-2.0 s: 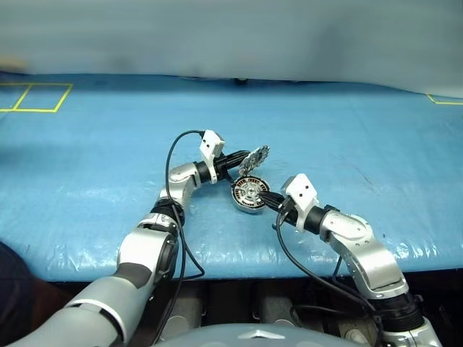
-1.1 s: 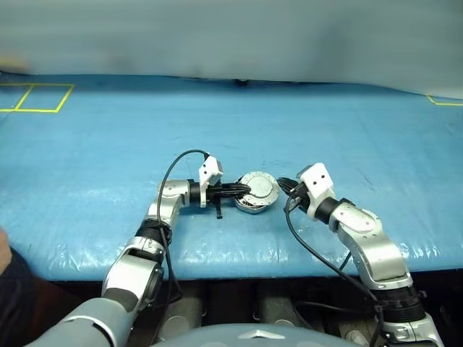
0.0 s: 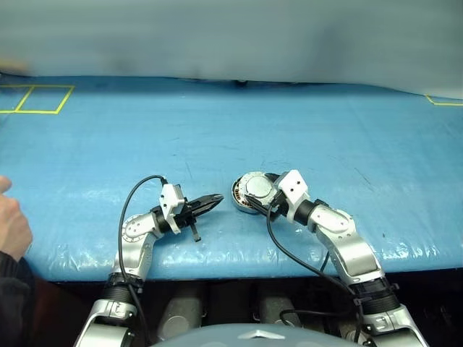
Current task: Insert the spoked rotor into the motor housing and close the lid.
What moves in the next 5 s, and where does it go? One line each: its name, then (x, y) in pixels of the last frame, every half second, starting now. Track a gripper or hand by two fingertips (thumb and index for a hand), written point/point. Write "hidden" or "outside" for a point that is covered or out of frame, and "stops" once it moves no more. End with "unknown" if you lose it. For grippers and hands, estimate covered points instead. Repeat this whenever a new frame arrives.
round silver lid: (258, 188) (257, 188) (250, 190) (247, 191) (245, 191) (244, 191) (242, 191) (240, 191) stops
round metal motor housing: (250, 194) (250, 194) (247, 195) (246, 195) (245, 195) (244, 195) (242, 195) (240, 196) stops
right gripper: (245, 195)/(265, 173) (245, 192)/(262, 175) (240, 192)/(258, 177) (235, 193)/(254, 178) (233, 193)/(252, 179) (232, 192)/(251, 179) (230, 193)/(249, 179) stops

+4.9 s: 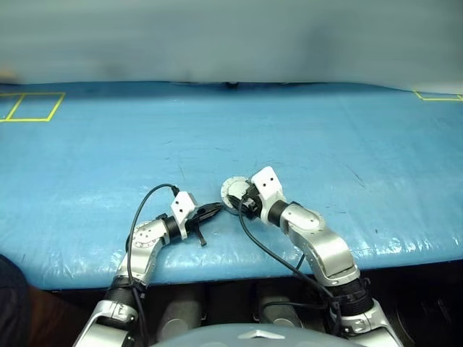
round silver lid: (239, 192) (238, 193) (238, 193) (238, 193) (240, 194) (241, 194) (241, 194) (241, 193) (248, 176) (244, 161) (226, 165)
round metal motor housing: (239, 197) (238, 197) (238, 197) (238, 198) (240, 198) (241, 198) (241, 198) (241, 196) (248, 181) (244, 166) (226, 169)
left gripper: (223, 203)/(224, 205) (223, 197)/(223, 199) (222, 190)/(223, 193) (223, 188)/(224, 190) (225, 188)/(226, 190) (226, 192)/(226, 194) (226, 192)/(226, 194) (224, 191)/(224, 193) (215, 180)/(214, 183) (211, 167)/(210, 174) (217, 161)/(214, 173)
right gripper: (227, 195)/(246, 180) (226, 196)/(245, 180) (225, 196)/(245, 180) (224, 198)/(246, 180) (224, 196)/(249, 180) (240, 183)/(263, 180) (247, 184)/(257, 191) (251, 185)/(255, 196) (261, 170)/(263, 182) (259, 156)/(261, 169) (242, 159)/(244, 172)

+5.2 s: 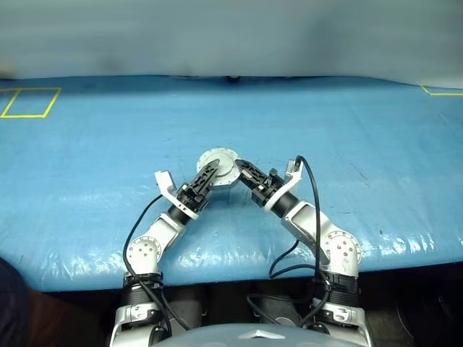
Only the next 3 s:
round silver lid: (218, 166) (219, 167) (208, 160) (192, 144) (182, 147) stops
round metal motor housing: (218, 171) (219, 171) (208, 163) (192, 148) (183, 152) stops
left gripper: (219, 159)/(216, 172) (221, 163)/(218, 173) (208, 152)/(207, 163) (190, 137)/(190, 147) (163, 140)/(166, 150) (162, 140)/(183, 145) (195, 160)/(217, 176)
right gripper: (235, 160)/(238, 173) (236, 160)/(238, 173) (241, 155)/(245, 167) (253, 145)/(256, 157) (250, 150)/(254, 162) (257, 161)/(273, 162) (259, 172)/(282, 162)
human hand: outside outside outside outside outside (10, 186)/(7, 215) (22, 184)/(21, 211)

